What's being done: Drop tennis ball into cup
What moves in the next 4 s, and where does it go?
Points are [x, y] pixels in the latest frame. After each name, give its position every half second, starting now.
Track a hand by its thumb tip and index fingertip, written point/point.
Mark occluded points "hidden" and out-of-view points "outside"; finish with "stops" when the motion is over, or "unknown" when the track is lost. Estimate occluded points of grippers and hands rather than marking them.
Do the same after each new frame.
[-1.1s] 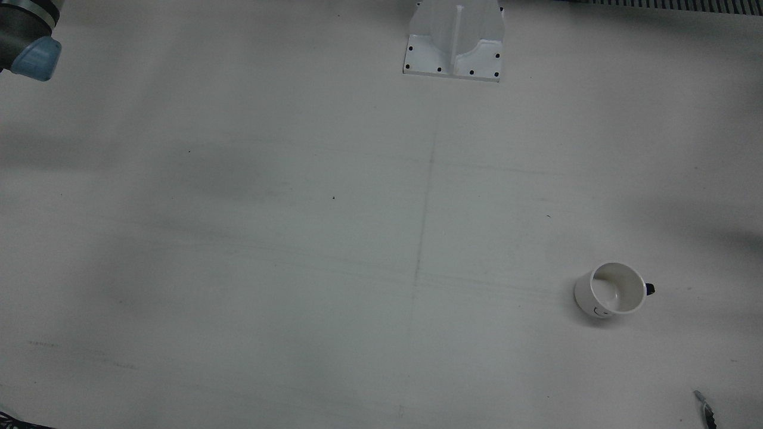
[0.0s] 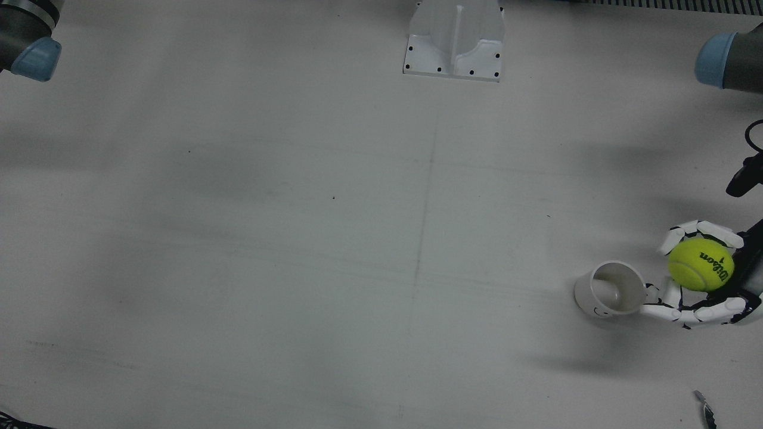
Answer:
yellow tennis ball: [701, 265] [677, 268] [653, 271] [626, 285] [614, 292] stops
white and black robot hand: [662, 250]/[643, 310] [638, 252]/[643, 337] [616, 253]/[644, 364] [612, 243]/[646, 367] outside outside outside outside outside

